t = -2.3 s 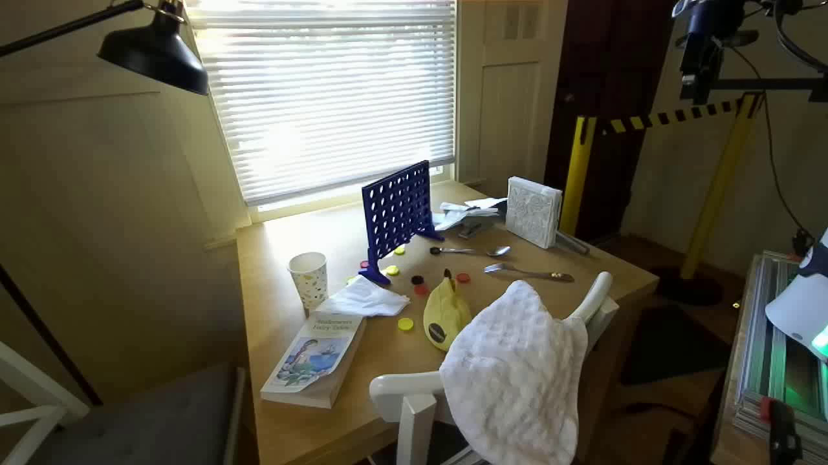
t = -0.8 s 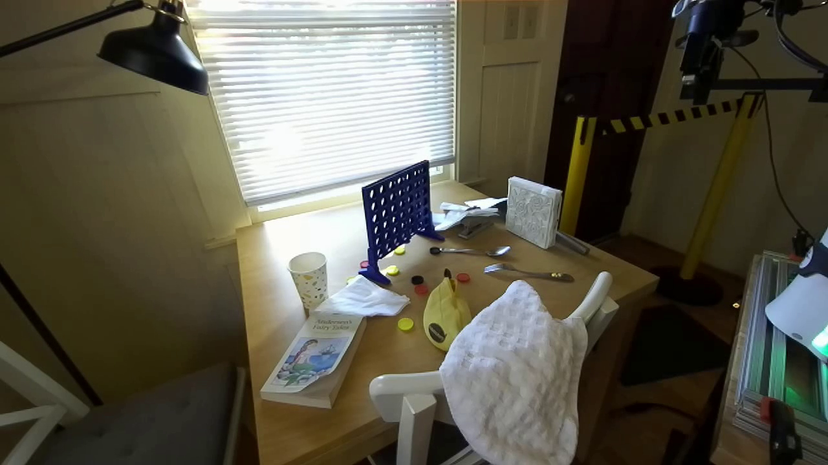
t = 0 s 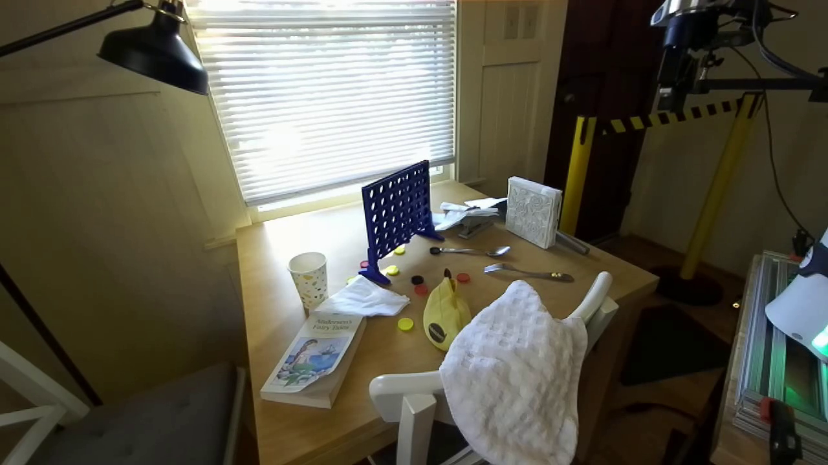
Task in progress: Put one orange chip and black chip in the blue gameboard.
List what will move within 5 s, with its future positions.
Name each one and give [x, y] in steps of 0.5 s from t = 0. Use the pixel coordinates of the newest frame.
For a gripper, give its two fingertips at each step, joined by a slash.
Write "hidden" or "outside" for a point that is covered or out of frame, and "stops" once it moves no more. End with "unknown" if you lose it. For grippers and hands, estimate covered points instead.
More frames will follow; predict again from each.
gripper: [676, 111]/[663, 110] [602, 153]/[595, 160] [574, 189]/[572, 200] [571, 188]/[569, 199] [525, 210]/[524, 228] [483, 235]/[483, 256] [476, 249]/[478, 268] [473, 256]/[466, 276] [466, 265]/[453, 286] stops

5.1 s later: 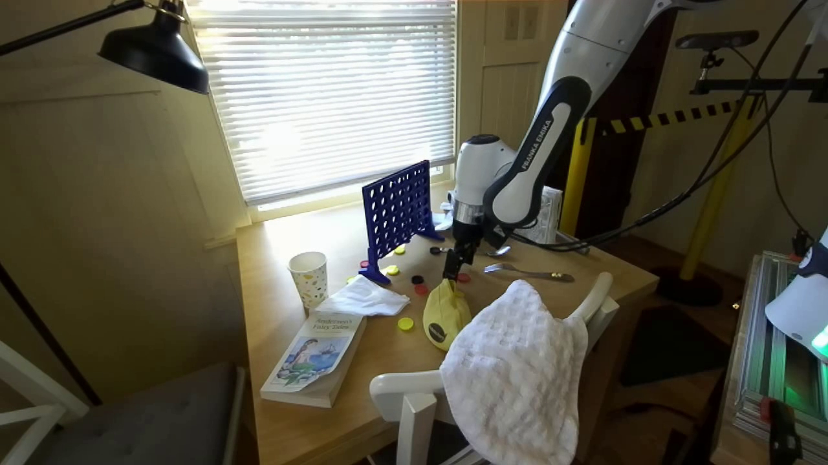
orange chip: [463, 278] [463, 278] [463, 278] [463, 278] [462, 276] [457, 263] [448, 238] [438, 215] [429, 193] [420, 172] [411, 157]
gripper: [468, 263]/[453, 281] [470, 264]/[456, 281] [473, 264]/[458, 281] [473, 266]/[459, 283] [467, 272]/[461, 280] [464, 269]/[459, 276] [452, 238]/[447, 246] [445, 204]/[439, 212] [439, 205]/[436, 214] [429, 178]/[424, 187] [403, 138]/[396, 148]

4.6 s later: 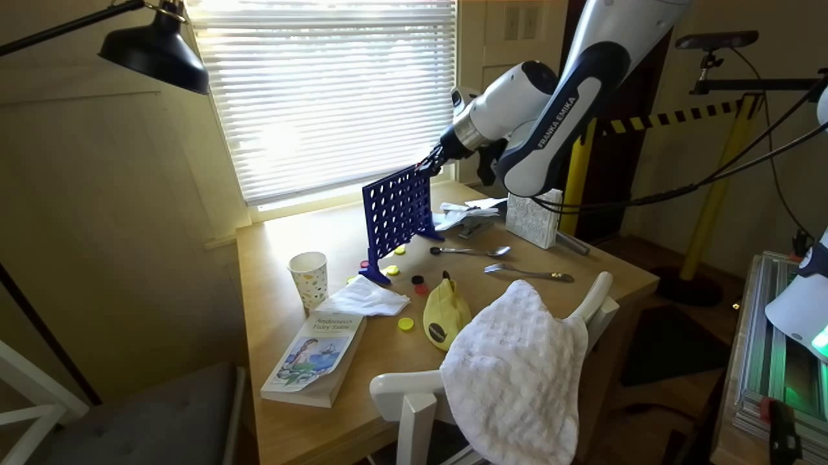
orange chip: [418, 168] [409, 154] [400, 140] [408, 143] [409, 147] [400, 154] [393, 161] [392, 163] [391, 165] [387, 167] [382, 169]
gripper: [422, 165]/[417, 174] [399, 136]/[392, 145] [402, 133]/[394, 140] [412, 142]/[404, 147] [411, 148]/[404, 153] [399, 158]/[392, 163] [398, 159]/[391, 165] [400, 164]/[393, 169] [396, 163]/[389, 169] [389, 167]/[383, 172] [386, 168]/[379, 173]

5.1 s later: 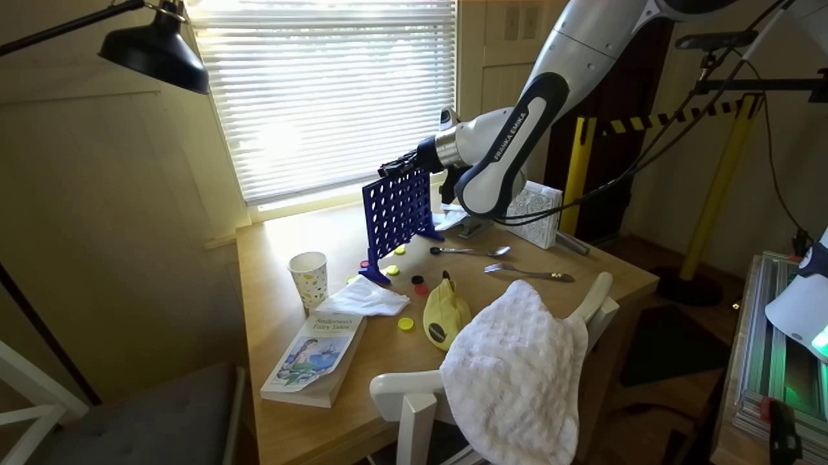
orange chip: [382, 169] [381, 168] [380, 166] [380, 165] [385, 168] [387, 170] [393, 244] stops
gripper: [386, 168]/[379, 173] [385, 166]/[378, 171] [383, 167]/[376, 172] [385, 162]/[377, 167] [389, 165]/[382, 170] [391, 169]/[384, 174] [394, 168]/[382, 175] [400, 164]/[380, 177] [395, 145]/[374, 159] [426, 152]/[409, 168] [466, 182]/[456, 201]

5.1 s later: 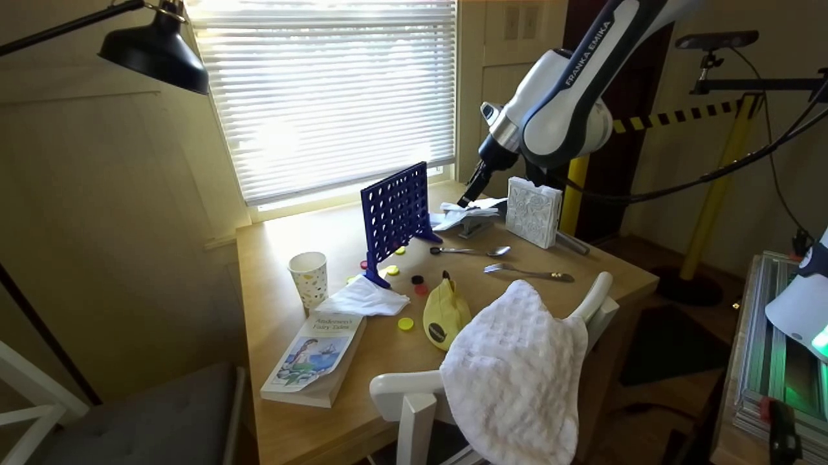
gripper: [469, 185]/[460, 205] [478, 196]/[473, 217] [460, 201]/[458, 225] [449, 208]/[455, 236] [447, 227]/[454, 254] [432, 233]/[429, 259] [433, 242]/[429, 267] [428, 247]/[418, 268] [421, 253]/[410, 271] [427, 250]/[411, 266] [429, 263]/[406, 276]

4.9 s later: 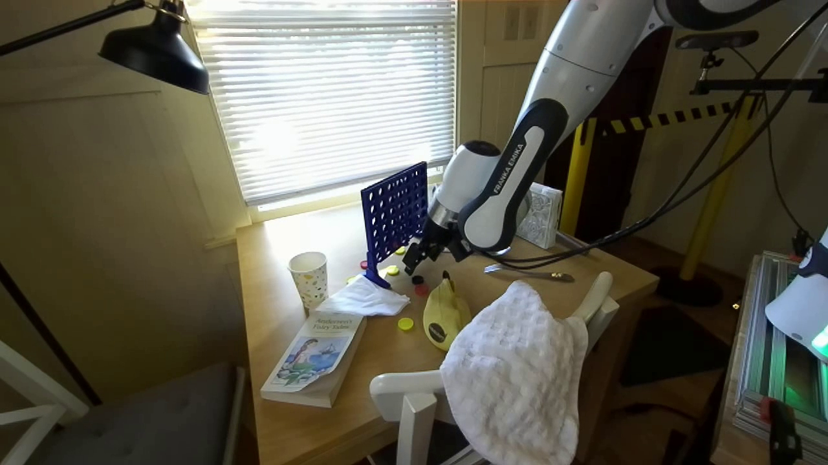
black chip: [417, 279] [417, 279] [417, 279] [417, 279] [417, 279] [414, 280] [410, 278] [398, 262] [406, 255] [421, 246] [410, 238]
gripper: [431, 259]/[409, 272] [426, 267]/[402, 279] [421, 271]/[403, 281] [423, 270]/[403, 281] [422, 273]/[403, 283] [415, 274]/[407, 279] [412, 274]/[403, 278] [397, 255]/[389, 260] [408, 249]/[399, 253] [424, 239]/[415, 243] [413, 230]/[404, 234]

